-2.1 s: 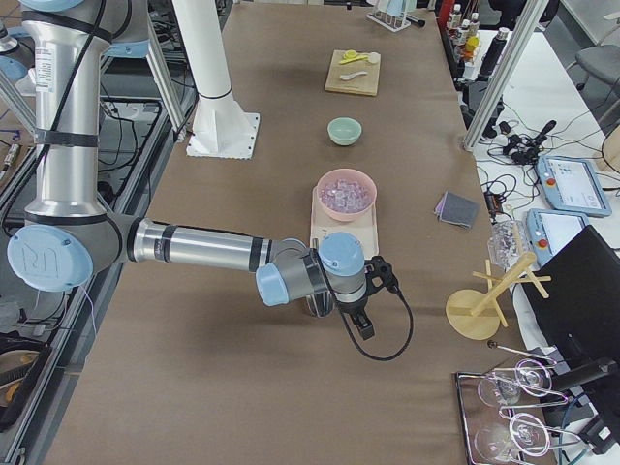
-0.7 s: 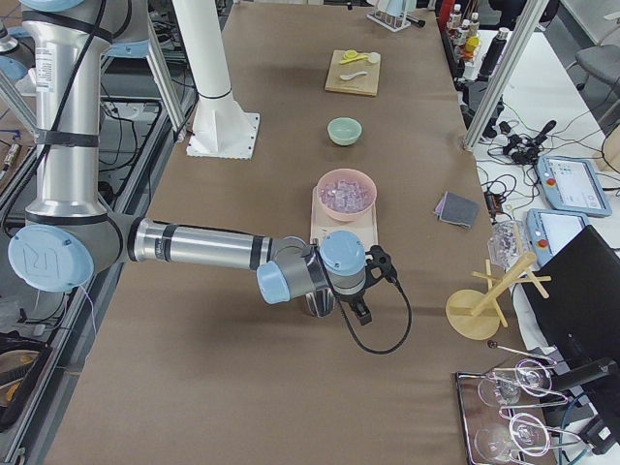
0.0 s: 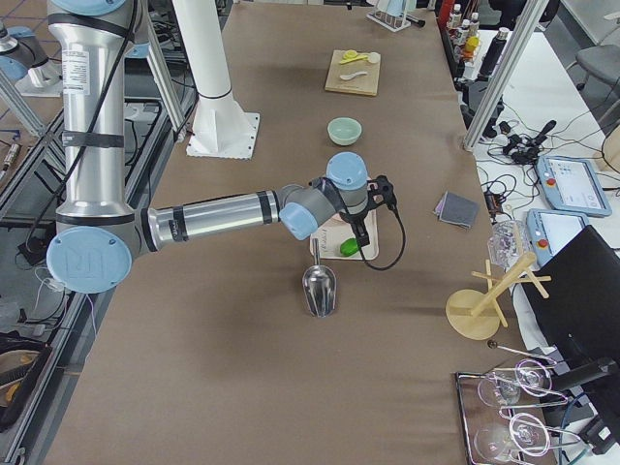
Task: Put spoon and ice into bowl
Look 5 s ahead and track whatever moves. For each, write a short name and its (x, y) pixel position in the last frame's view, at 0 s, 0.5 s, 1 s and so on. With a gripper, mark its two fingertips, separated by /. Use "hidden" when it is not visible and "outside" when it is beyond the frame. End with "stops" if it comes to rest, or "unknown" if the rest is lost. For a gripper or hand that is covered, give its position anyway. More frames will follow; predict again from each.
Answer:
clear ice cube: hidden hidden (344, 197) (344, 197) (344, 197) (344, 197) (344, 194) (345, 182) (345, 159) (344, 126) (343, 127)
robot's left gripper: (352, 2)/(348, 9) (352, 3)/(348, 9) (352, 3)/(347, 9) (352, 3)/(347, 10) (352, 3)/(347, 10) (352, 3)/(347, 10) (352, 3)/(348, 9) (359, 2)/(356, 8) (364, 8)/(363, 13) (362, 32)/(364, 38) (353, 58)/(355, 65)
robot's right gripper: (350, 217)/(361, 244) (351, 187)/(360, 208) (343, 182)/(351, 195) (339, 186)/(345, 196) (338, 188)/(344, 197) (339, 191)/(343, 198) (340, 192)/(343, 197) (342, 168)/(345, 172) (341, 131)/(343, 135) (342, 118)/(343, 122) (343, 121)/(344, 124)

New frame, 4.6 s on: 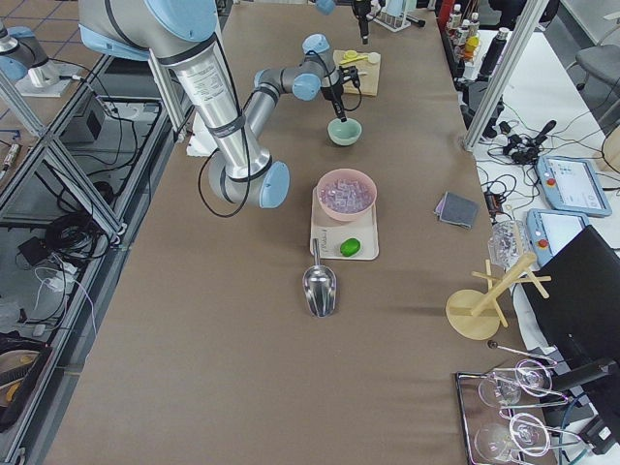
white spoon: (353, 76) (353, 76) (353, 75) (354, 74) (355, 73) (356, 86) (358, 109) hidden hidden hidden hidden
clear ice cube: (344, 121) (343, 128) (343, 134) hidden hidden hidden hidden hidden hidden hidden hidden
robot's left gripper: (361, 37)/(363, 43) (352, 60)/(355, 67) (354, 70)/(356, 77) (354, 72)/(356, 78) (355, 76)/(356, 77) (366, 85)/(366, 86) (360, 110)/(361, 111) (353, 116)/(355, 122) (368, 87)/(370, 96) (376, 30)/(372, 41) outside/(357, 7)
robot's right gripper: (343, 117)/(344, 121) (343, 121)/(344, 125) (341, 116)/(342, 125) (338, 111)/(340, 129) (344, 112)/(345, 133) (345, 137)/(349, 159) (343, 172)/(350, 194) (345, 177)/(352, 200) (350, 186)/(359, 209) (359, 220)/(370, 245) (360, 252)/(372, 279)

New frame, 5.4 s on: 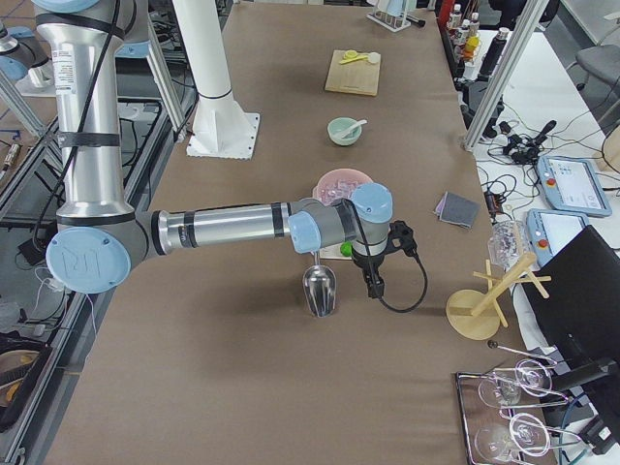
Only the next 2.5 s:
robot's right gripper: (359, 270)/(370, 299) (353, 282)/(364, 312) stops

